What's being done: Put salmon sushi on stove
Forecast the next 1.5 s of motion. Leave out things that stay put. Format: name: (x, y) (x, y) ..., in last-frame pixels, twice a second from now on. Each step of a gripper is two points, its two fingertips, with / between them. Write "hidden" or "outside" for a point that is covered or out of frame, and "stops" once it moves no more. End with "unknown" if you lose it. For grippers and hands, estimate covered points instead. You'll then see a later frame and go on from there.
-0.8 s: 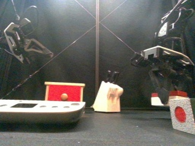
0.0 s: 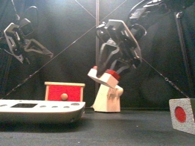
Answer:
red and white wooden toy sushi: (105, 78) (78, 85) (66, 91) (65, 94)
right gripper: (99, 77)/(107, 77) (70, 83)/(82, 84) (58, 87)/(75, 91) (56, 86)/(77, 92)

